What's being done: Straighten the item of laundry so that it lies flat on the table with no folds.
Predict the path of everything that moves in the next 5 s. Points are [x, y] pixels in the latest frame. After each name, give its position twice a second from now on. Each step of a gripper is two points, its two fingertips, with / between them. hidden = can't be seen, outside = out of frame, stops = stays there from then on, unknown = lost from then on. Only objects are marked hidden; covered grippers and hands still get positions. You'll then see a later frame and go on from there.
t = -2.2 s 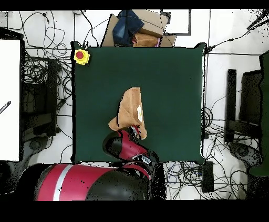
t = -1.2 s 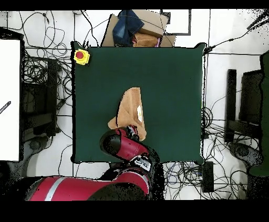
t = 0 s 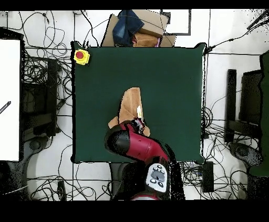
gripper: [133, 125]/[140, 120] [138, 122]/[144, 118] [138, 121]/[144, 116] [138, 121]/[144, 116] [137, 122]/[144, 117] [136, 121]/[142, 116] [130, 117]/[136, 112] [127, 119]/[133, 113] [126, 113]/[131, 107] [127, 98]/[133, 92] [131, 84]/[137, 77]

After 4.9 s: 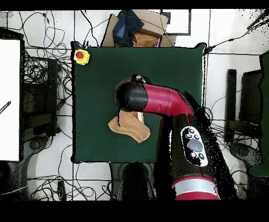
gripper: [130, 86]/[136, 79] [135, 77]/[142, 71] [141, 73]/[147, 66] [140, 70]/[146, 63] [141, 69]/[147, 62] [140, 69]/[146, 62] [136, 70]/[141, 63] [132, 71]/[137, 64] [133, 72]/[138, 65] [135, 75]/[140, 68] [138, 76]/[142, 69]

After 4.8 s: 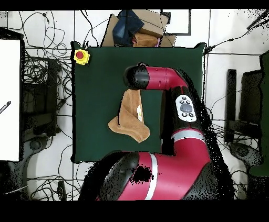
gripper: [137, 76]/[141, 69] [139, 76]/[144, 69] [140, 73]/[145, 66] [140, 72]/[144, 66] [139, 73]/[144, 67] [139, 73]/[144, 67] [139, 74]/[144, 67] [139, 74]/[143, 68] [139, 79]/[143, 73] [138, 85]/[142, 79] [138, 85]/[142, 79]

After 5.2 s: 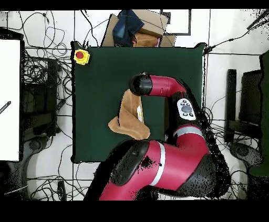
gripper: [138, 83]/[143, 77] [137, 82]/[142, 76] [132, 86]/[136, 80] [131, 87]/[135, 81] [133, 85]/[137, 79] [135, 86]/[139, 80] [137, 89]/[141, 83] [139, 91]/[143, 85] [140, 92]/[143, 86] [140, 90]/[145, 85] [139, 88]/[144, 83]

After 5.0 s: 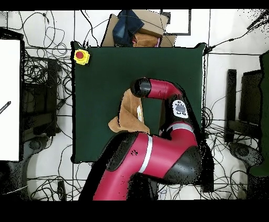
gripper: [139, 88]/[144, 83] [139, 88]/[144, 83] [139, 88]/[143, 83] [138, 89]/[143, 84] [138, 90]/[143, 85] [137, 92]/[141, 87] [137, 92]/[142, 87] [137, 91]/[142, 86] [137, 91]/[142, 86] [137, 91]/[142, 86] [139, 89]/[139, 89]

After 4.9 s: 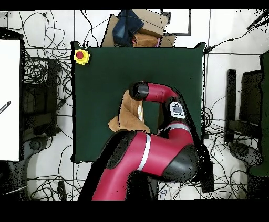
tan towel: [130, 117] [130, 117] [130, 117] [130, 117] [130, 117] [130, 117] [131, 118] [133, 117] [142, 112] [147, 106] [145, 106]
gripper: [138, 90]/[140, 88] [139, 89]/[139, 89] [139, 89]/[139, 89] [139, 90]/[139, 90] [138, 91]/[138, 91] [137, 91]/[137, 91] [138, 97]/[138, 97] [140, 104]/[140, 104] [145, 107]/[145, 107] [147, 108]/[147, 108] [143, 110]/[143, 110]

